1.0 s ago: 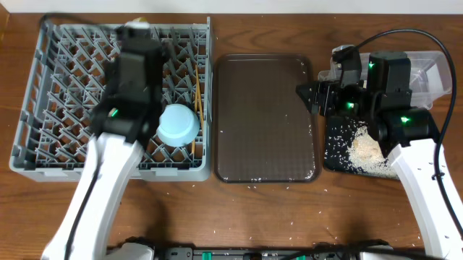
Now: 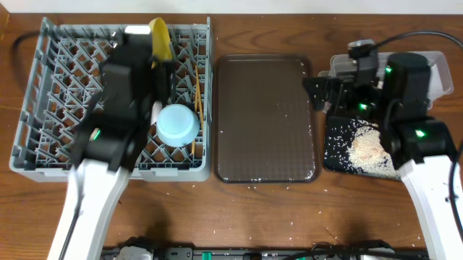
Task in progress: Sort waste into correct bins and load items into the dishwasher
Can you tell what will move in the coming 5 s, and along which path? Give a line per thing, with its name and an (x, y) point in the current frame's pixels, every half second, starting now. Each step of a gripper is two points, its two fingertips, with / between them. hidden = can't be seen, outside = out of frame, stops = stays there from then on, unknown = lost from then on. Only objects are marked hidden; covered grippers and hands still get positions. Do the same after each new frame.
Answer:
robot's left gripper: (122, 64)/(163, 63) (117, 99)/(164, 105) (79, 123)/(130, 116) (93, 151)/(134, 141) (112, 153)/(149, 144) stops
robot's right gripper: (305, 80)/(338, 76) (307, 89)/(339, 85) (307, 90)/(339, 86) (307, 90)/(339, 86) (307, 90)/(339, 86) (307, 90)/(339, 86) (342, 116)/(385, 114) (341, 146)/(382, 145) (338, 148)/(378, 147) stops

